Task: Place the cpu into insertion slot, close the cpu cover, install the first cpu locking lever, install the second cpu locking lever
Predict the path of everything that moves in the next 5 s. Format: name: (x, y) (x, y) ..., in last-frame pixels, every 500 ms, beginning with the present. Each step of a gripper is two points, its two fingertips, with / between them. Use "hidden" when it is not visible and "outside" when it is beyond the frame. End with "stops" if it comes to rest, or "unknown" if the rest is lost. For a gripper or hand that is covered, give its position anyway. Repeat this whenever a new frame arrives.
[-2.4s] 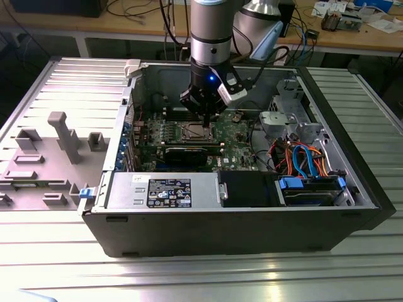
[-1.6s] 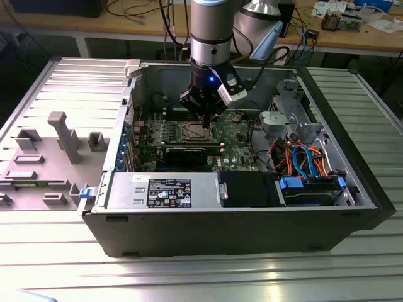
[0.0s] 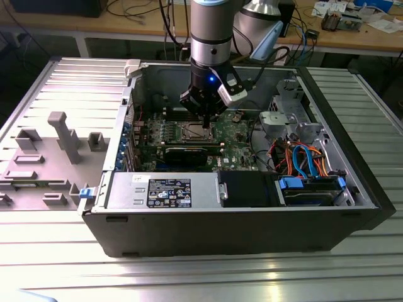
metal CPU locking lever: (209, 133) (209, 133) (209, 133) (208, 133) (206, 134) (205, 134) (205, 134) (205, 134) (202, 135) (200, 136) (198, 137)
gripper: (206, 126)/(206, 126) (206, 126)/(206, 126) (206, 124)/(206, 124) (206, 129)/(205, 129) (201, 131)/(201, 131) (201, 131)/(201, 131) (201, 131)/(201, 132) (201, 132)/(201, 132) (198, 134)/(198, 134) (192, 136)/(192, 136) (192, 137)/(192, 137)

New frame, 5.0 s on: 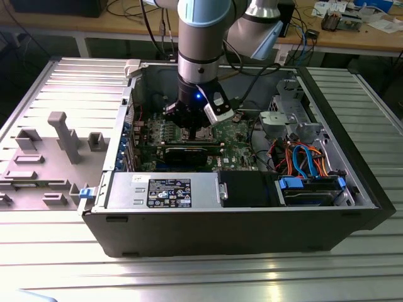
gripper: (192, 137)/(192, 137) (192, 137)/(192, 137) (192, 137)/(192, 137) (190, 137)/(189, 137) (190, 137)/(189, 137) (189, 139)/(189, 139) (188, 138)/(188, 138) (185, 139)/(185, 139) stops

